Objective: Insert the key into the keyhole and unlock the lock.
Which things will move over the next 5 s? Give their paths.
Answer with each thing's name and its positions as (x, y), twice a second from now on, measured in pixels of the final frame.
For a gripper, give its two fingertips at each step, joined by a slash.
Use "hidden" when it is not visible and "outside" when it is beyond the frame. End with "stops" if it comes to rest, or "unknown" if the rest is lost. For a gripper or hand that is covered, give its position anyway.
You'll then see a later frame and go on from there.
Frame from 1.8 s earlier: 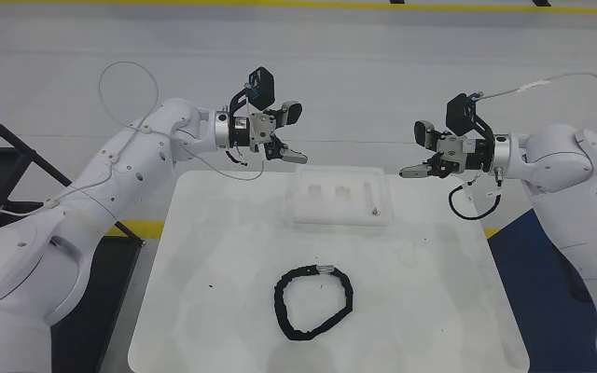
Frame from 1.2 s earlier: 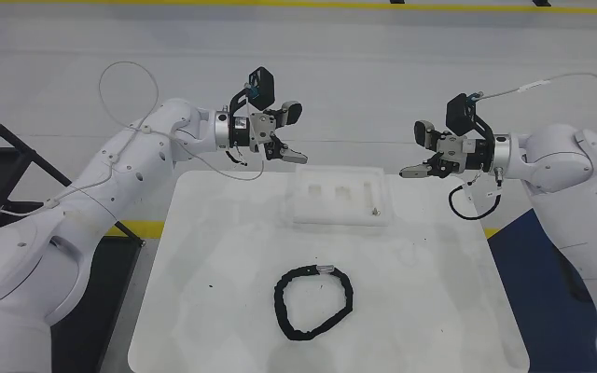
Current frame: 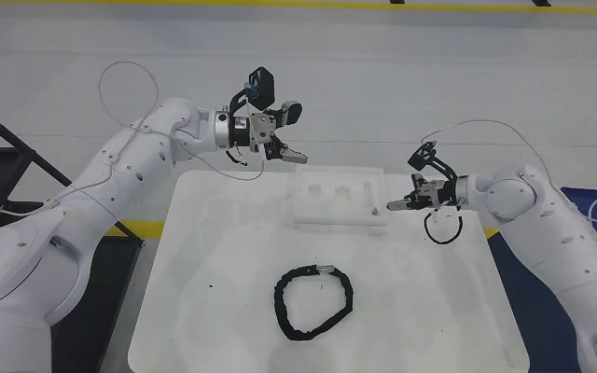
robot's right gripper: (387, 208)/(409, 184) (372, 211)/(405, 192) (357, 221)/(388, 200) (362, 220)/(378, 209) (368, 216)/(383, 207) (370, 214)/(379, 208) (371, 214)/(376, 211) (372, 213)/(377, 211) stops

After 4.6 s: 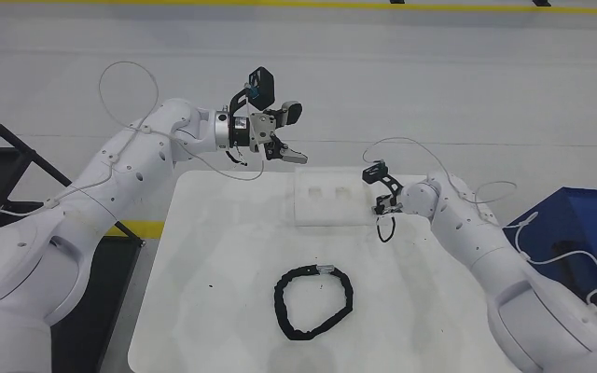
small metal key: (377, 213) (377, 213) (377, 213) (376, 213) (376, 213) (376, 208) (377, 202) (373, 191) (371, 183) (387, 170) (399, 164)
robot's right gripper: (370, 211)/(377, 207) (372, 208)/(378, 204) (372, 210)/(381, 206) (369, 214)/(377, 210) (374, 214)/(375, 214) (375, 204)/(375, 204) (376, 196)/(376, 196) (373, 189)/(374, 189) (373, 182)/(374, 182) (392, 168)/(392, 168) (403, 162)/(403, 162)

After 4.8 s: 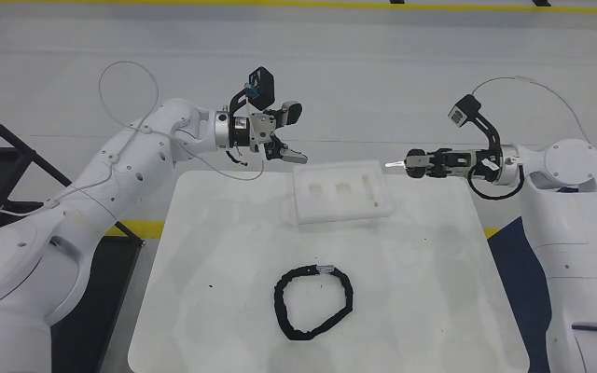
robot's left gripper: (300, 108)/(306, 161) (300, 108)/(306, 161) (312, 149)/(315, 200) (321, 204)/(320, 256) (321, 219)/(320, 271) (322, 228)/(318, 280) (319, 224)/(321, 276) (320, 246)/(317, 299) (322, 245)/(318, 295) (325, 251)/(322, 289) (328, 265)/(327, 268)

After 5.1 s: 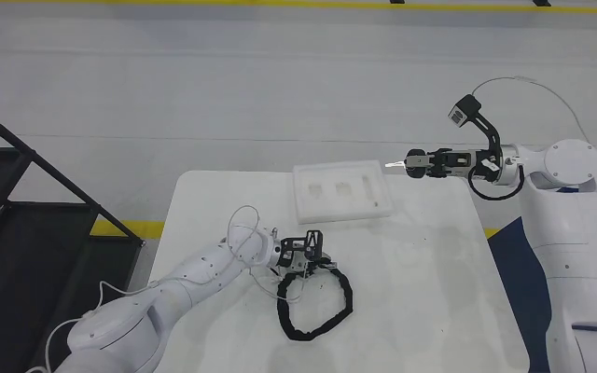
small metal key: (399, 164) (391, 179) (382, 194) (374, 209) (373, 213) (371, 218) (369, 222) (368, 219) (362, 224) (359, 229) (358, 222)
black chain lock: (314, 301) (317, 281) (321, 260) (324, 240) (326, 242) (327, 245) (329, 247) (332, 246) (330, 239) stops
robot's left gripper: (329, 263)/(329, 266) (334, 245)/(334, 249) (331, 220)/(331, 224) (334, 212)/(335, 217) (334, 210)/(335, 215) (330, 202)/(332, 207) (338, 218)/(339, 223) stops
robot's right gripper: (403, 162)/(403, 162) (403, 162)/(403, 162) (385, 187)/(385, 187) (376, 207)/(376, 207) (377, 207)/(377, 207) (372, 211)/(373, 211) (372, 221)/(372, 220) (368, 218)/(368, 218) (360, 226)/(361, 225) (357, 230)/(357, 230) (357, 224)/(357, 223)

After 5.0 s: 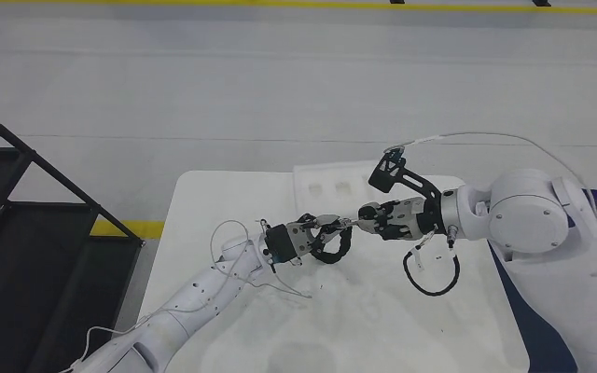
small metal key: (358, 222) (358, 221) (357, 220) (354, 219) (354, 217) (353, 216) (351, 216) stops
robot's right gripper: (357, 224)/(357, 223) (357, 222)/(357, 221) (354, 221)/(355, 221) (353, 218)/(354, 218) (354, 215)/(354, 214) (352, 214)/(352, 213) (351, 213)/(351, 212) (348, 216)/(348, 215) (350, 215)/(351, 215) (347, 218)/(348, 217) (351, 237)/(370, 187)

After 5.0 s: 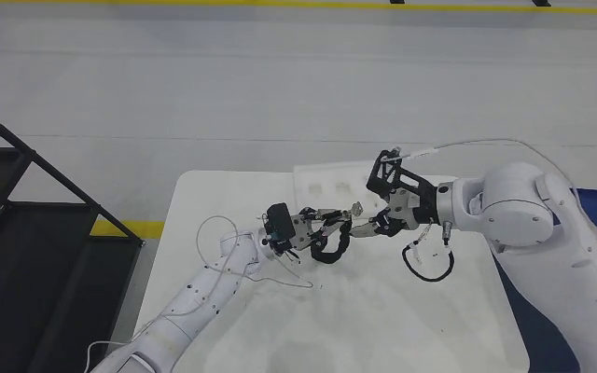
small metal key: (351, 212) (355, 217) (354, 207) (355, 209) (357, 211) (358, 214) (359, 218) (360, 222) (360, 222) (360, 226) (358, 245)
black chain lock: (330, 238) (333, 244) (333, 242) (333, 242) (333, 242) (333, 242) (334, 245) (334, 247) (334, 247) (334, 249) (336, 261)
robot's left gripper: (341, 211)/(343, 215) (344, 220)/(346, 224) (342, 212)/(344, 216) (343, 210)/(344, 213) (342, 209)/(344, 213) (347, 217)/(348, 221) (349, 225)/(349, 229) (349, 226)/(349, 230) (349, 226)/(350, 230) (350, 227)/(350, 231) (350, 231)/(351, 236)
robot's right gripper: (351, 237)/(370, 187) (359, 252)/(367, 189) (358, 258)/(362, 189) (357, 271)/(355, 202) (361, 272)/(358, 203) (372, 261)/(364, 190) (362, 237)/(359, 202) (363, 233)/(360, 206) (360, 223)/(359, 221) (361, 225)/(361, 223) (359, 235)/(361, 217)

